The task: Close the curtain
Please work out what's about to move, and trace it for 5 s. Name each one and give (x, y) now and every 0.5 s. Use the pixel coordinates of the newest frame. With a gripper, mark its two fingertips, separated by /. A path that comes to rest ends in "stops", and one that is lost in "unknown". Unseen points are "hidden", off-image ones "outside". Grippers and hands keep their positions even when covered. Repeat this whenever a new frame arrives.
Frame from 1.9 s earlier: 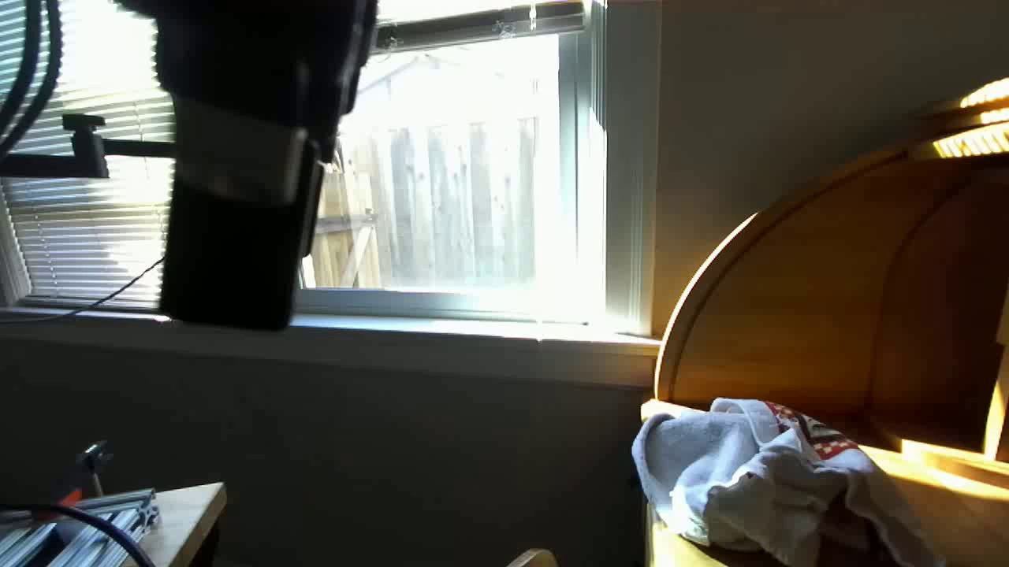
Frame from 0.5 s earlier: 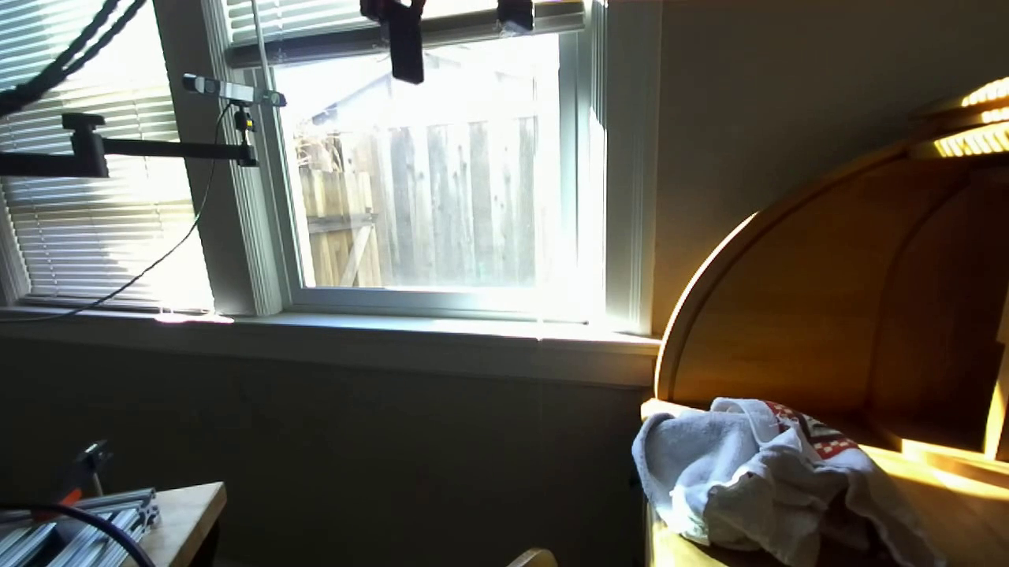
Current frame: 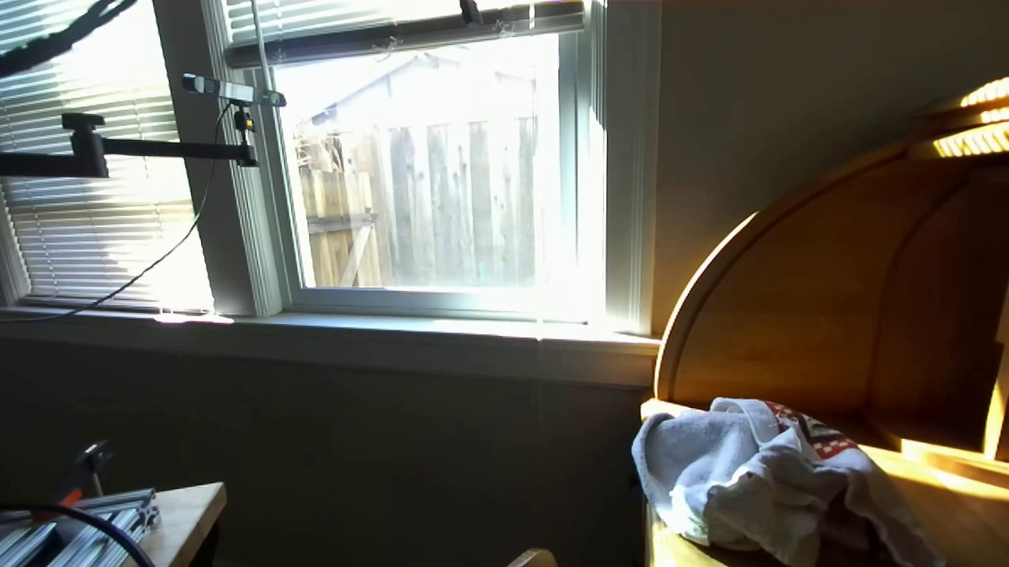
gripper: outside/(483, 20) outside/(473, 3) outside/(475, 6) (557, 18)/(488, 38) (551, 103)/(490, 110) (549, 168)/(493, 168) (548, 174)/(494, 172) (550, 189)/(498, 182) (543, 215)/(494, 208) (550, 227)/(501, 223) (559, 230)/(510, 232)

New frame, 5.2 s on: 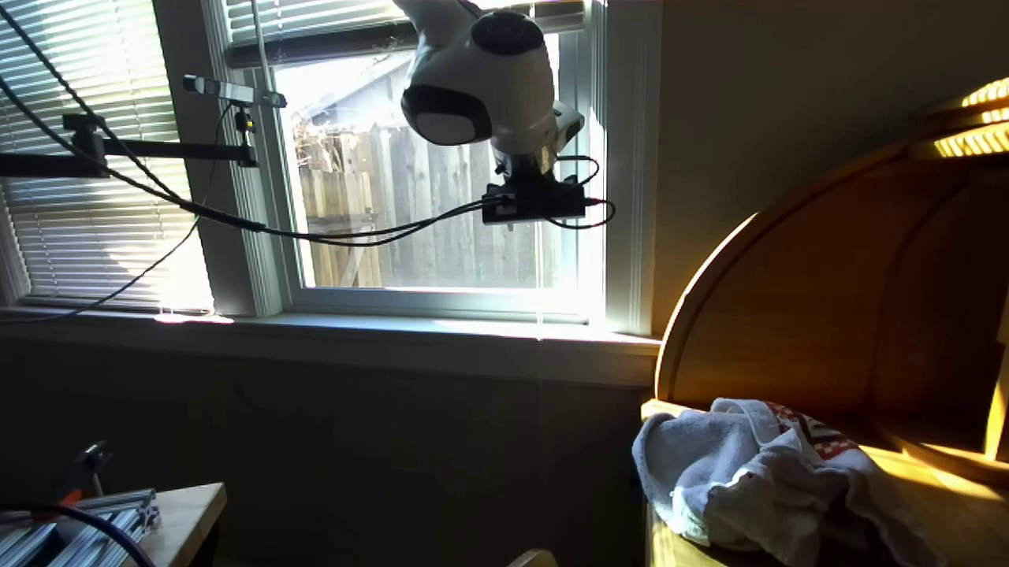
thin white pull cord: (539, 283) (539, 283) (543, 283) (522, 283) (497, 283) (471, 283) (447, 283) (426, 284) (413, 287) (410, 287) (422, 284)
gripper: (563, 225)/(514, 229) (562, 226)/(527, 228) (551, 228)/(542, 228) (538, 221)/(537, 221) (519, 213)/(518, 213) (465, 194)/(465, 194) (437, 191)/(436, 191) (418, 213)/(418, 213) (401, 222)/(400, 221) (401, 219)/(401, 219) (414, 203)/(414, 202)

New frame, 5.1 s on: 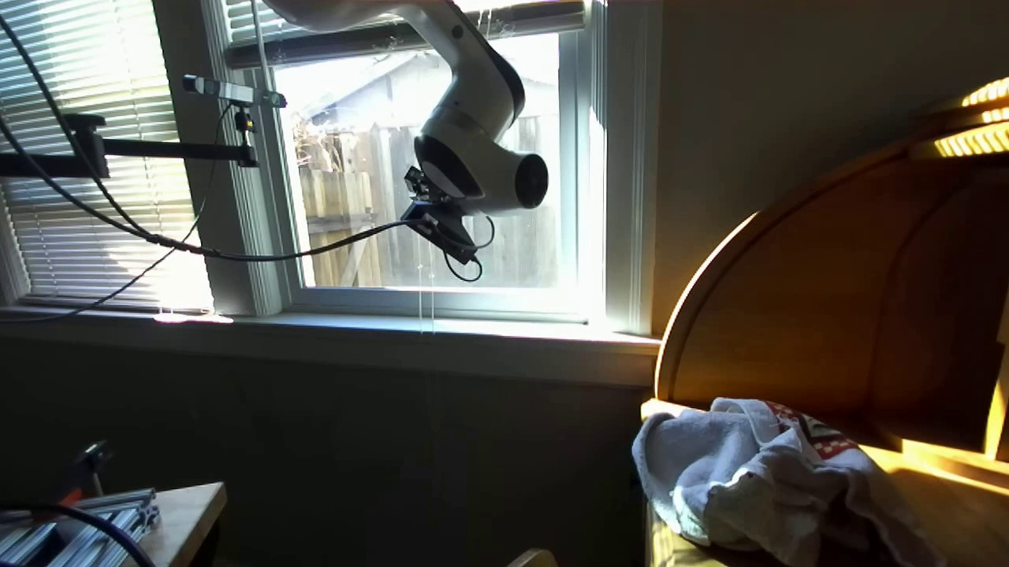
thin white pull cord: (426, 283) (435, 283) (445, 283) (457, 283) (496, 283) (527, 283) stops
gripper: (415, 200)/(414, 200) (443, 210)/(424, 195) (449, 200)/(410, 173) (448, 219)/(405, 190) (496, 210)/(451, 191) (523, 205)/(477, 193) (532, 207)/(485, 201) (535, 203)/(488, 199) (550, 201)/(502, 201) (555, 202)/(508, 203) (553, 229)/(506, 226)

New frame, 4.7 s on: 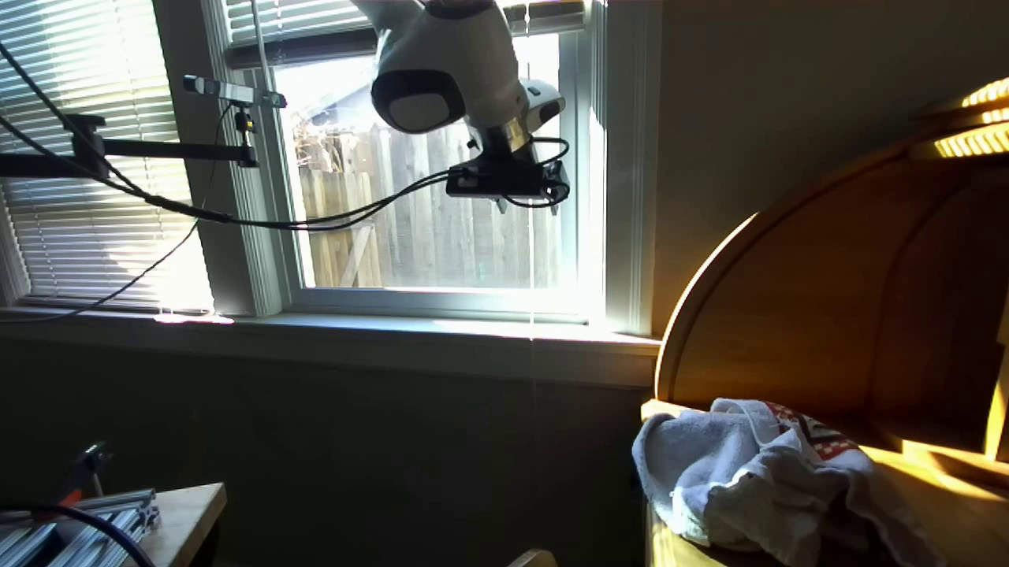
thin white pull cord: (531, 283) (531, 283) (531, 283) (530, 283) (517, 283) (492, 283) (464, 283) (430, 283) (406, 284) (393, 287) (384, 288)
gripper: (555, 212)/(508, 211) (552, 233)/(506, 230) (550, 235)/(513, 233) (540, 238)/(529, 237) (534, 237)/(533, 237) (494, 216)/(494, 216) (449, 213)/(448, 213) (422, 223)/(421, 223) (408, 228)/(407, 228) (390, 226)/(389, 225) (394, 225)/(394, 225)

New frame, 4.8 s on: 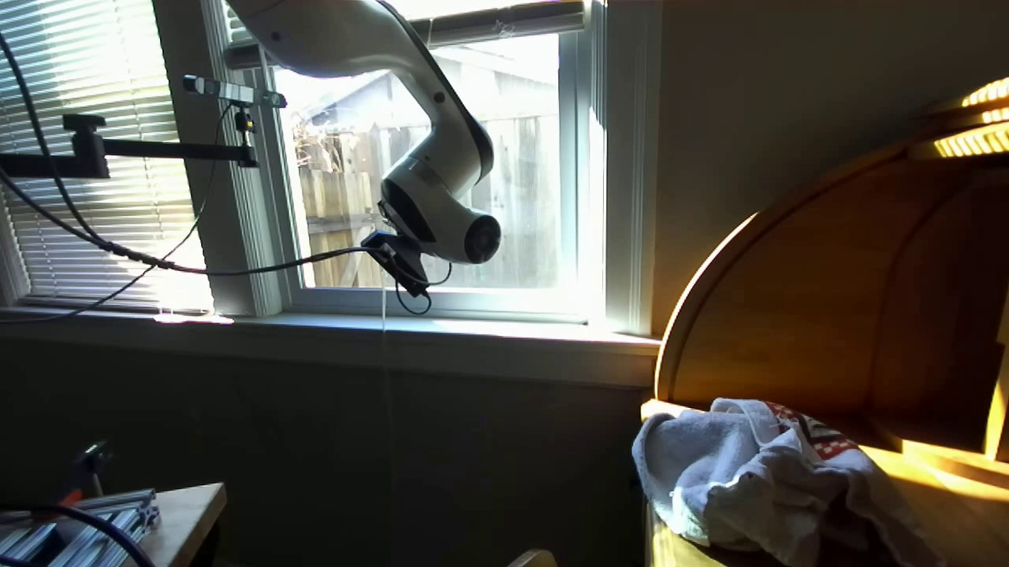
thin white pull cord: (385, 288) (384, 288) (388, 287) (400, 285) (411, 283) (408, 283) (404, 283) (412, 283) (409, 285) (398, 286) (383, 285)
gripper: (387, 224)/(387, 223) (398, 227)/(398, 226) (391, 221)/(391, 221) (412, 204)/(411, 203) (406, 206)/(406, 206) (402, 224)/(401, 223) (402, 226)/(402, 225) (416, 238)/(416, 237) (415, 244)/(414, 243) (399, 249)/(398, 249) (386, 243)/(386, 242)

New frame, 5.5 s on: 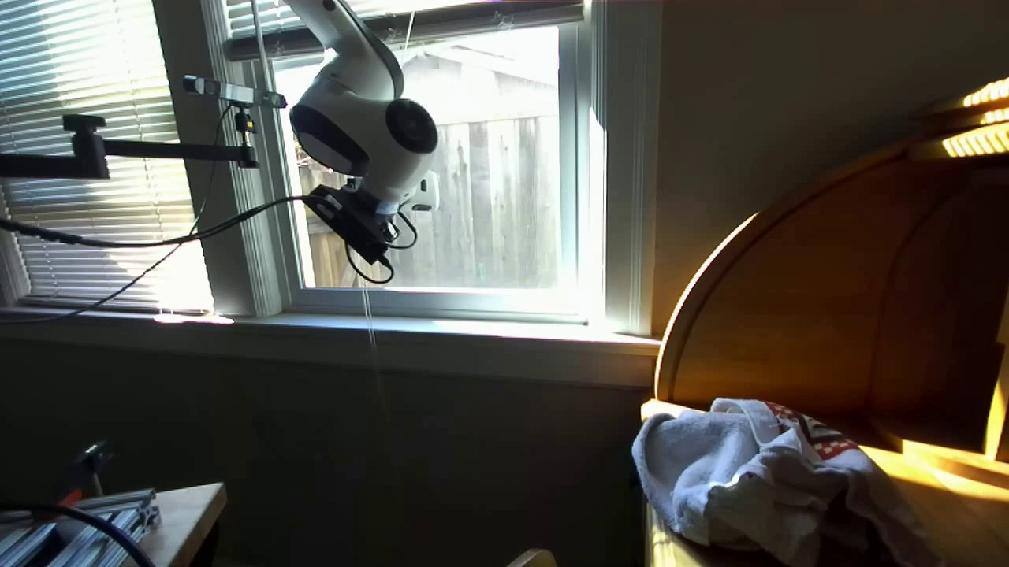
white slatted window blind: (404, 20) (405, 34) (407, 52) (410, 67) (410, 80) (412, 93) (413, 106) (415, 119) (416, 131) (416, 143) (418, 148)
thin white pull cord: (366, 283) (360, 283) (369, 283) (390, 281) (395, 277) (397, 272) (415, 259) (431, 251) (418, 241) (432, 229) (475, 232)
gripper: (362, 234)/(362, 233) (358, 210)/(357, 209) (365, 177)/(365, 176) (373, 144)/(372, 143) (382, 115)/(381, 114) (390, 87)/(390, 86) (399, 55)/(398, 55) (405, 23)/(405, 23) outside outside outside

